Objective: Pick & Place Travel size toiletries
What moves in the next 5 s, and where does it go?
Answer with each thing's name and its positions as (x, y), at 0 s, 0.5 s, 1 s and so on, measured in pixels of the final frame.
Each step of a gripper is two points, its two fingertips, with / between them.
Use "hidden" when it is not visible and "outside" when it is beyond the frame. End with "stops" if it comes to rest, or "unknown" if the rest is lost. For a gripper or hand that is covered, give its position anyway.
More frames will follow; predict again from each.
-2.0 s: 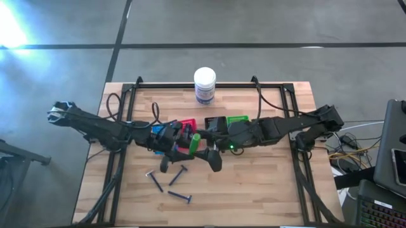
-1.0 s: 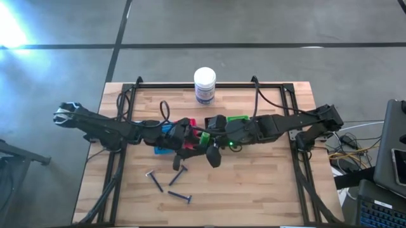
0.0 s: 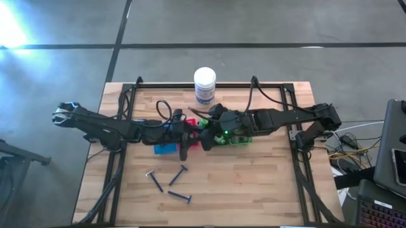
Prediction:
small green bottle: (204, 125) (206, 124) hidden hidden hidden hidden hidden (214, 129) stops
blue disposable razor: (155, 181) (155, 181) (155, 181) (155, 181) (155, 181) (155, 181) (155, 181) (155, 181) (155, 181) hidden (171, 156)
robot's left gripper: (199, 125)/(200, 133) (198, 122)/(201, 131) (187, 122)/(193, 136) (169, 130)/(173, 143) (161, 134)/(164, 146) (158, 147)/(158, 160) (155, 175)/(147, 189) (159, 178)/(152, 188) (159, 181)/(157, 184) (159, 180)/(158, 181) (170, 160)/(170, 161)
robot's right gripper: (195, 129)/(199, 125) (196, 123)/(200, 120) (207, 121)/(211, 118) (213, 129)/(217, 127) (213, 133)/(217, 129) (210, 132)/(218, 126) (213, 153)/(220, 142) (215, 162)/(223, 150) (216, 161)/(223, 151) (217, 162)/(223, 154) (198, 160)/(202, 150)

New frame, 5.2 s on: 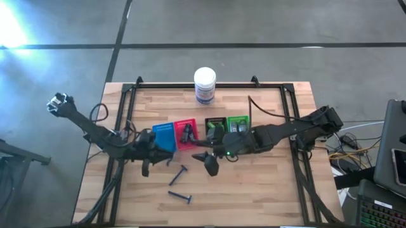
blue disposable razor: (171, 156) (176, 152) (179, 151) (177, 141) (169, 130) (169, 134) (168, 138) stops
robot's left gripper: (169, 152)/(169, 152) (173, 147)/(173, 147) (179, 145)/(178, 145) (179, 141)/(179, 142) (159, 130)/(160, 130) (164, 132)/(165, 132) (166, 141)/(169, 141) (172, 141)/(175, 143) (180, 169)/(182, 175) (179, 171)/(183, 182) (181, 171)/(184, 178)
robot's right gripper: (193, 156)/(196, 145) (187, 146)/(191, 134) (182, 146)/(187, 134) (183, 144)/(187, 133) (199, 136)/(208, 127) (204, 136)/(215, 127) (207, 140)/(218, 132) (211, 141)/(222, 132) (213, 143)/(225, 134) (215, 146)/(226, 135) (215, 146)/(226, 136)

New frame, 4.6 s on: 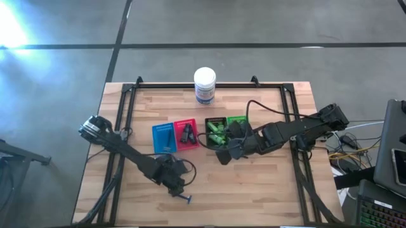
blue disposable razor: (181, 196) (181, 196) (181, 196) (181, 196) (181, 196) (181, 196) (181, 196) (181, 196) (181, 196) (181, 195) (180, 186)
robot's left gripper: (179, 172)/(183, 183) (182, 169)/(184, 174) (185, 169)/(185, 170) (167, 126)/(169, 127) (163, 137)/(165, 137) (164, 137)/(167, 137) (173, 140)/(176, 145) (180, 189)/(176, 197) (186, 195)/(182, 205) (184, 196)/(182, 201) (182, 191)/(183, 192)
robot's right gripper: (215, 146)/(226, 136) (215, 146)/(226, 136) (215, 146)/(226, 135) (215, 139)/(227, 129) (217, 137)/(230, 128) (217, 137)/(230, 128) (218, 138)/(231, 129) (226, 147)/(239, 137) (228, 154)/(240, 143) (229, 153)/(241, 142) (232, 151)/(244, 140)

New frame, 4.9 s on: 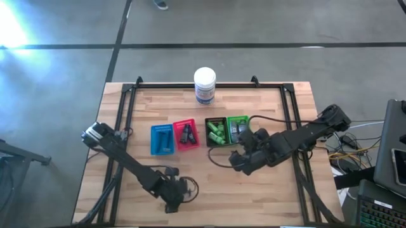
blue disposable razor: (181, 192) (172, 162) (164, 137) (163, 137) (163, 137) hidden hidden (163, 137) stops
robot's left gripper: (182, 194)/(182, 196) (170, 151)/(171, 152) (166, 136)/(167, 136) (164, 134)/(166, 134) (164, 131)/(168, 131) (174, 131)/(177, 135) (180, 140)/(180, 144) (163, 126)/(162, 129) (154, 121)/(153, 125) (143, 119)/(142, 123) (139, 128)/(138, 132)
robot's right gripper: (232, 152)/(244, 141) (233, 149)/(245, 138) (231, 144)/(245, 135) (231, 142)/(245, 134) (232, 143)/(246, 135) (237, 156)/(247, 143) (236, 157)/(241, 143) (251, 150)/(247, 140) (260, 149)/(251, 138) stops

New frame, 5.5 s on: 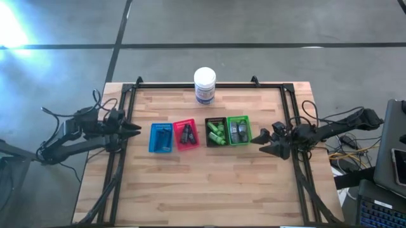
robot's right gripper: (259, 149)/(250, 142) (271, 141)/(259, 134) (288, 132)/(271, 128) (290, 148)/(274, 135) (268, 162)/(259, 146) stops

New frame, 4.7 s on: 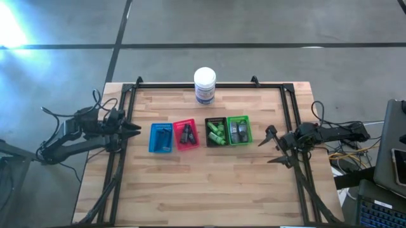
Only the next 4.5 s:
robot's left gripper: (141, 128)/(141, 132) (141, 128)/(141, 132) (141, 128)/(141, 132) (146, 135)/(145, 139) (158, 137)/(157, 142) stops

